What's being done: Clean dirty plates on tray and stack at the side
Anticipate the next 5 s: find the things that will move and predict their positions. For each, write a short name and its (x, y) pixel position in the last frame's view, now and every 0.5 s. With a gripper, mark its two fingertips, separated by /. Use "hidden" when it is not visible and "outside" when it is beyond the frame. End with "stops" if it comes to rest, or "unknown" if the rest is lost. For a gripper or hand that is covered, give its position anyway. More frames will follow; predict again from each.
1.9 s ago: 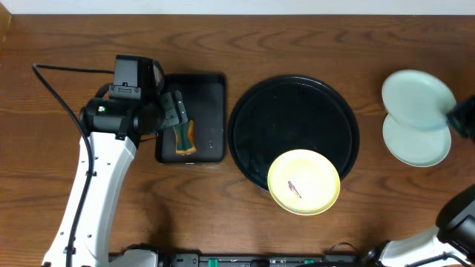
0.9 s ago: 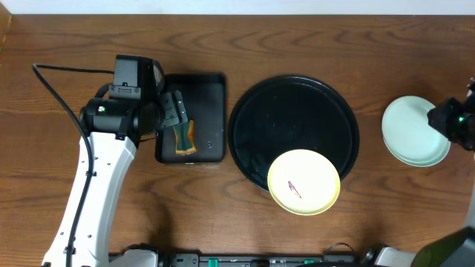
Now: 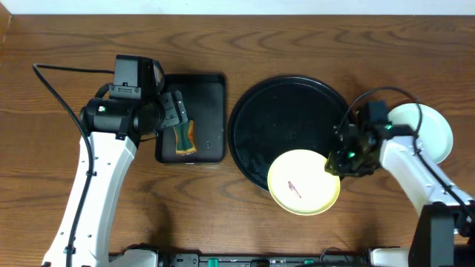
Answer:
yellow plate: (304, 182) (300, 153) (297, 131) stops
green and orange sponge: (185, 137) (185, 137) (185, 137) (185, 137) (185, 137) (185, 137) (185, 137) (186, 134) (188, 131) (188, 132) (192, 127)
robot's left gripper: (154, 113)/(186, 106) (154, 113)/(186, 106) (154, 113)/(186, 106) (154, 113)/(186, 106) (169, 108)/(193, 103) (187, 127)/(190, 126) (179, 128)/(196, 125) (185, 149)/(194, 147) (184, 132)/(197, 129) (190, 134)/(193, 134) (192, 128)/(194, 128)
robot's right gripper: (327, 169)/(337, 170) (328, 153)/(328, 153) (322, 132)/(331, 134) (326, 102)/(339, 102) (324, 99)/(343, 98) (324, 102)/(343, 101) (325, 102)/(342, 101) (325, 101)/(342, 101) (325, 101)/(342, 101) (326, 101)/(343, 101) (328, 112)/(339, 111)

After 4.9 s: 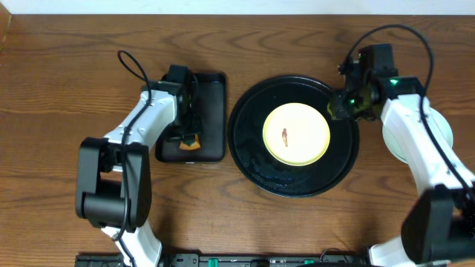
yellow plate: (296, 134) (296, 134) (294, 133) (293, 131) stops
green and orange sponge: (189, 133) (203, 100) (263, 100) (287, 117) (288, 131) (275, 122) (287, 122) (274, 120) (273, 115) (263, 107) (206, 103)
robot's left gripper: (192, 134)/(193, 134) (206, 102)/(207, 102) (265, 103)/(267, 103) (293, 121)/(294, 121) (294, 137)/(295, 137) (269, 125)/(270, 125) (293, 127)/(295, 127) (284, 139)/(285, 138) (278, 107)/(279, 107) (268, 99)/(269, 100) (203, 99)/(205, 99)
robot's right gripper: (330, 108)/(341, 108) (325, 133)/(331, 133) (324, 130)/(327, 130) (323, 130)/(323, 130) stops

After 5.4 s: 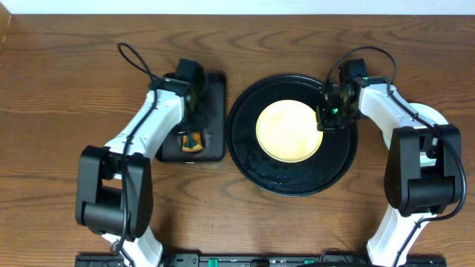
yellow plate: (289, 131) (280, 113) (221, 99) (197, 80) (196, 65) (196, 58) (204, 55) (243, 71) (326, 81) (415, 92) (417, 118)
robot's left gripper: (187, 126)/(197, 124) (149, 116)/(177, 104) stops
robot's right gripper: (319, 129)/(320, 129) (311, 106)/(311, 106) (243, 70)/(243, 70) (226, 63)/(226, 63) (224, 42)/(224, 42) (219, 42)/(219, 42) (224, 48)/(224, 48) (244, 62)/(244, 62) (370, 57)/(370, 57) (448, 134)/(448, 134) (448, 132)/(457, 146)

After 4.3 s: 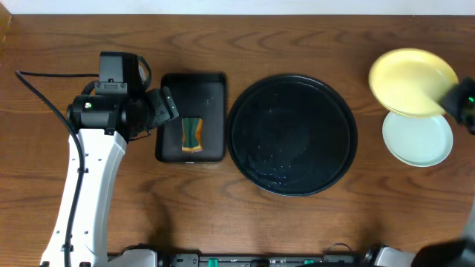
yellow plate: (414, 82) (416, 108) (418, 133) stops
robot's left gripper: (147, 115)/(177, 103) (147, 115)/(177, 103) (147, 115)/(177, 103) (147, 115)/(177, 103) (147, 115)/(178, 103) (147, 115)/(178, 103) (147, 115)/(178, 103) (147, 115)/(178, 103) (132, 124)/(166, 115) (113, 148)/(148, 144) (127, 150)/(159, 148)
robot's right gripper: (453, 103)/(453, 103) (446, 150)/(448, 152) (416, 89)/(431, 98) (319, 126)/(352, 117) (346, 136)/(390, 124) (340, 164)/(381, 154) (335, 158)/(375, 149) stops

